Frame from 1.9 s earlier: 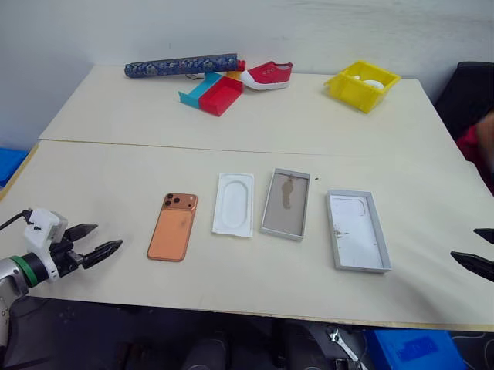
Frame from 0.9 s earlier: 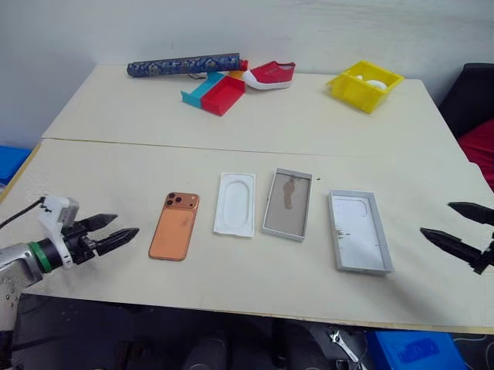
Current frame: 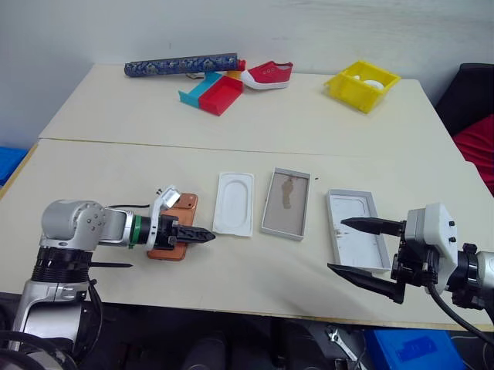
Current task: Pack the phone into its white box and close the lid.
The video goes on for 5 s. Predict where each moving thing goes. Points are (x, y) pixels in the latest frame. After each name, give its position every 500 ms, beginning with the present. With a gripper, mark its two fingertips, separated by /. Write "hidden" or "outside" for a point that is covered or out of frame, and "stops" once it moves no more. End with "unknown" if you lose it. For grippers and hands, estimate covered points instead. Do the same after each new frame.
white insert tray: (234, 204) (237, 203) (242, 203) (229, 198) (210, 188) (228, 199) (268, 215) (292, 224) (297, 231) (298, 235) (298, 236)
box base with grey interior: (286, 204) (289, 203) (289, 203) (284, 202) (286, 203) (291, 219) (296, 235) stops
left gripper: (208, 236)/(215, 237) (225, 226)/(232, 223) (231, 227)/(235, 227) (215, 226)/(219, 225) (195, 222)/(198, 221) (211, 234)/(215, 233) (246, 248)/(249, 247) (273, 252)/(276, 252) (278, 258)/(283, 256) (277, 257)/(285, 254) (257, 221)/(265, 237)
right gripper: (340, 221)/(326, 264) (341, 220)/(326, 261) (343, 221)/(326, 262) (321, 214)/(309, 256) (279, 221)/(272, 244) (280, 250)/(278, 255) (284, 266)/(284, 286) (326, 236)/(316, 277) (341, 229)/(326, 271) (343, 227)/(327, 269) (324, 223)/(310, 259)

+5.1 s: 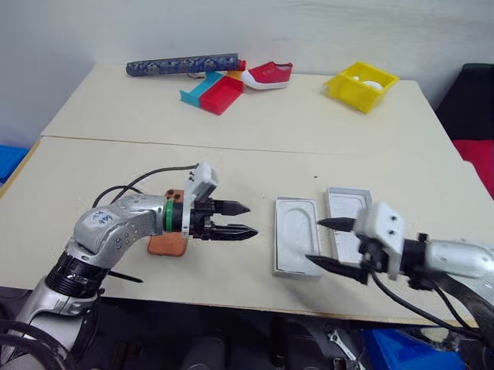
orange phone: (173, 224) (173, 224) (173, 224) (172, 224) (168, 226) (179, 226) (190, 227) (201, 225) (208, 223) stops
box base with grey interior: (298, 237) (301, 238) (296, 234) (291, 234) (288, 234) (291, 235) (294, 235) (298, 236) stops
white box lid with phone picture: (357, 228) (361, 230) (361, 230) (356, 228) (351, 226) (355, 227) (358, 229) (363, 231) stops
left gripper: (250, 210)/(258, 232) (246, 207)/(251, 237) (254, 207)/(259, 236) (243, 214)/(249, 242) (185, 219)/(193, 238) (184, 229)/(192, 239) (183, 239)/(192, 239) (190, 238)/(199, 233) (194, 236)/(205, 226) stops
right gripper: (317, 222)/(305, 256) (286, 221)/(286, 224) (286, 216)/(286, 219) (287, 235)/(287, 238) (248, 221)/(248, 224) (231, 226)/(231, 229) (215, 232)/(215, 235) (219, 229)/(219, 232) (227, 225)/(227, 228) (231, 222)/(231, 225) (230, 221)/(230, 224)

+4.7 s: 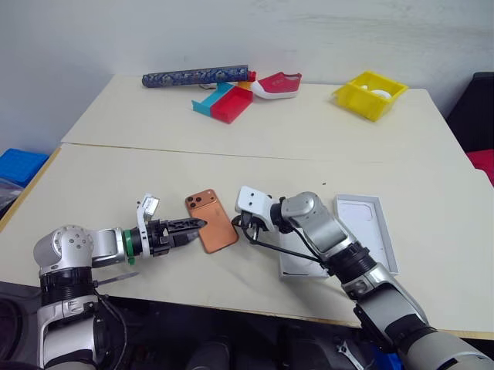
orange phone: (211, 220) (209, 221) (207, 221) (206, 221) (209, 220) (201, 221) (199, 221) (201, 217) (197, 215) (194, 209) (223, 210)
white insert tray: (302, 238) (298, 237) (294, 237) (291, 236) (292, 237) (286, 236) (284, 235) (287, 235) (285, 235) (284, 235) (289, 236)
box base with grey interior: (302, 238) (298, 237) (294, 237) (291, 236) (292, 237) (286, 236) (284, 236) (287, 236) (285, 236) (284, 236) (289, 237)
white box lid with phone picture: (366, 234) (361, 232) (356, 231) (352, 231) (354, 231) (347, 228) (345, 227) (349, 229) (347, 228) (346, 227) (352, 229)
left gripper: (199, 234)/(208, 223) (197, 235)/(208, 226) (196, 237)/(208, 229) (195, 237)/(208, 229) (195, 235)/(204, 222) (183, 237)/(193, 225) (176, 233)/(190, 225) (197, 234)/(211, 225) (207, 238)/(221, 226) (201, 235)/(211, 226) (227, 242)/(233, 237)
right gripper: (232, 220)/(232, 224) (229, 222)/(229, 225) (227, 223)/(227, 226) (226, 224)/(226, 227) (229, 223)/(229, 226) (222, 226)/(222, 229) (219, 226)/(219, 229) (217, 228)/(217, 231) (214, 230)/(214, 234) (218, 229)/(217, 232) (260, 224)/(256, 242)

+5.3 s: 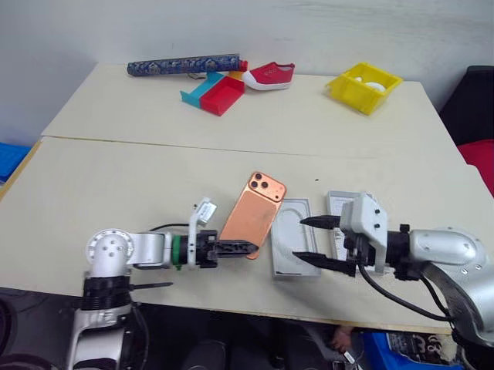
orange phone: (253, 215) (275, 224) (286, 231) (289, 234) (302, 235) (305, 235) (306, 235) (301, 234) stops
box base with grey interior: (294, 237) (295, 237) (297, 237) (299, 237) (304, 237) (305, 237) (306, 237) (301, 235) stops
white box lid with phone picture: (357, 231) (359, 232) (361, 233) (361, 233) (362, 233) (363, 233) (364, 233) (358, 229) (333, 217) (265, 202) (267, 224)
left gripper: (254, 251)/(259, 247) (279, 257)/(284, 254) (292, 261)/(296, 258) (297, 279)/(304, 277) (293, 275)/(301, 281) (259, 231)/(266, 249) (253, 199)/(252, 237) (260, 192)/(260, 231) (254, 199)/(255, 236) (241, 202)/(243, 235) (234, 206)/(238, 225)
right gripper: (299, 221)/(292, 253) (317, 220)/(302, 258) (330, 218)/(312, 254) (332, 216)/(312, 252) (333, 218)/(313, 253) (348, 217)/(325, 248) (351, 219)/(329, 224) (335, 224)/(326, 227) (322, 216)/(317, 216) (259, 198)/(256, 195) (263, 215)/(261, 214)

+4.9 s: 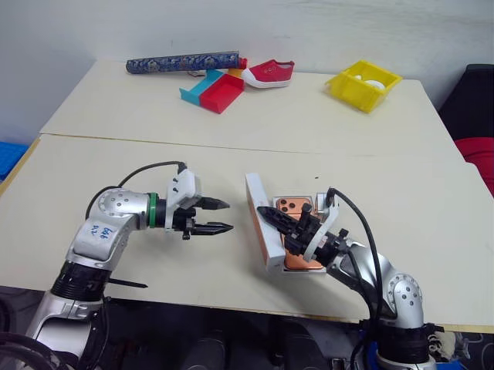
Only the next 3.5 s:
box base with grey interior: (299, 235) (300, 235) (300, 235) (304, 236) (309, 233) (310, 227) (307, 226) (305, 226)
white box lid with phone picture: (265, 223) (278, 228) (291, 232) (303, 237) (309, 229) (310, 224) (307, 223) (305, 224)
left gripper: (230, 206)/(234, 227) (251, 205)/(253, 218) (272, 203)/(273, 210) (257, 220)/(257, 223) (278, 217)/(279, 220) (282, 217)/(282, 219) (292, 212)/(292, 215) (216, 193)/(216, 215)
right gripper: (259, 210)/(257, 208) (280, 234)/(275, 237) (300, 257)/(294, 266) (310, 291)/(310, 294) (304, 275)/(303, 277) (305, 259)/(304, 261) (310, 248)/(309, 250) (373, 222)/(361, 249)

